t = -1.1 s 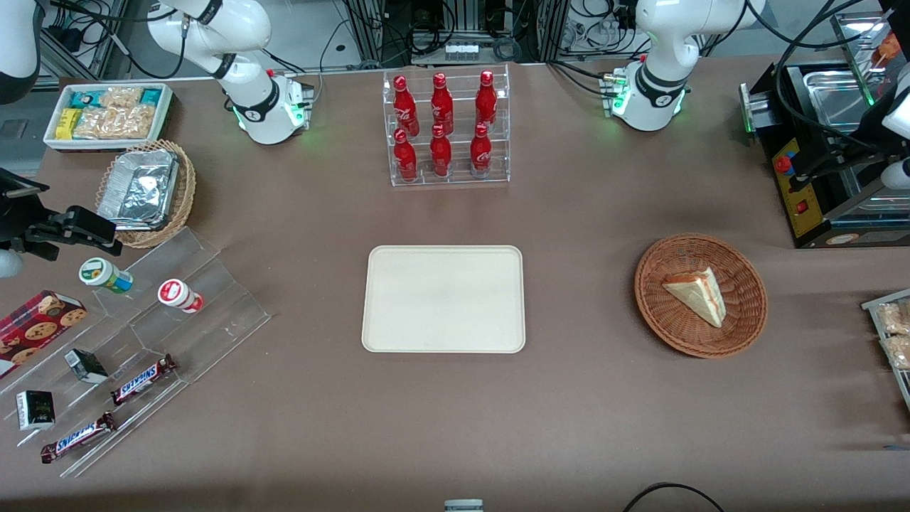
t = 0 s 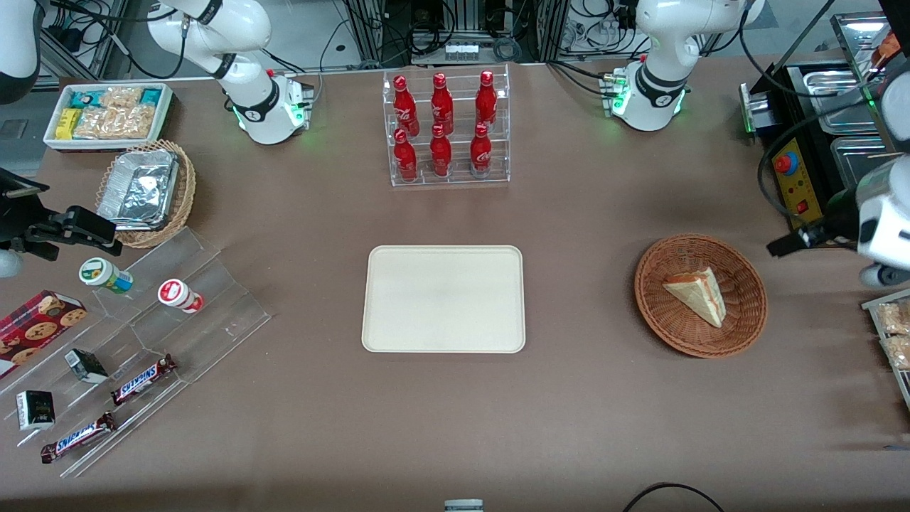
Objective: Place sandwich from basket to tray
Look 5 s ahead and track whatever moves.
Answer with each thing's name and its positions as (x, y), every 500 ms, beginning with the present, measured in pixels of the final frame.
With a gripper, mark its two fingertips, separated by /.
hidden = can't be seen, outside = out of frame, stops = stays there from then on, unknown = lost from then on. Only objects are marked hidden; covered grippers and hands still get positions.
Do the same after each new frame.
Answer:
triangular sandwich: (698, 294) (698, 294) (698, 294) (698, 294) (698, 294) (700, 293) (713, 288) (649, 285) (556, 288) (506, 290) (495, 291)
gripper: (772, 250)/(817, 229) (744, 301)/(774, 270) (709, 305)/(735, 275) (696, 300)/(721, 271) (693, 298)/(715, 272) (700, 290)/(707, 281) (716, 277)/(721, 271) (649, 268)/(655, 264) (546, 269)/(553, 267) (499, 271)/(505, 270) (495, 274)/(501, 274)

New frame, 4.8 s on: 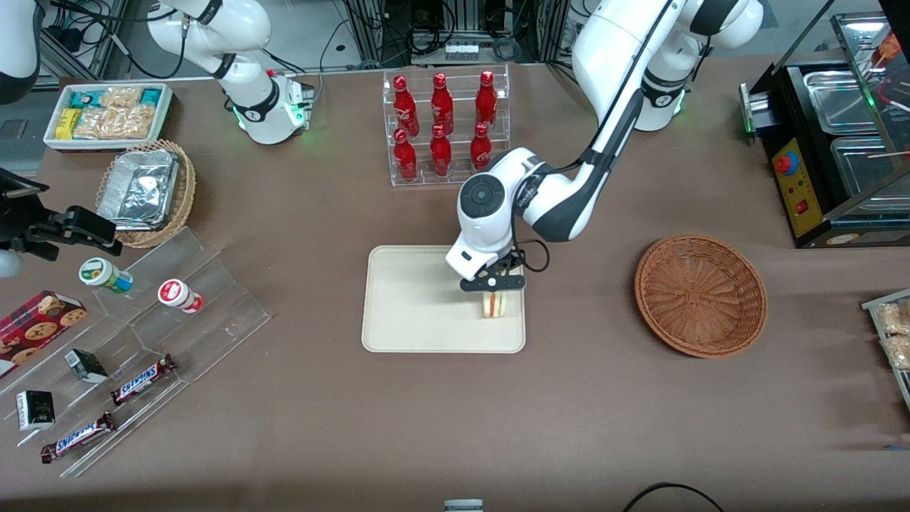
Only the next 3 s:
gripper: (493, 273)/(499, 273) (493, 280)/(503, 279) (479, 282)/(511, 281) (485, 270)/(528, 265) (571, 249)/(622, 234) (666, 241)/(719, 224) (733, 225)/(788, 213)

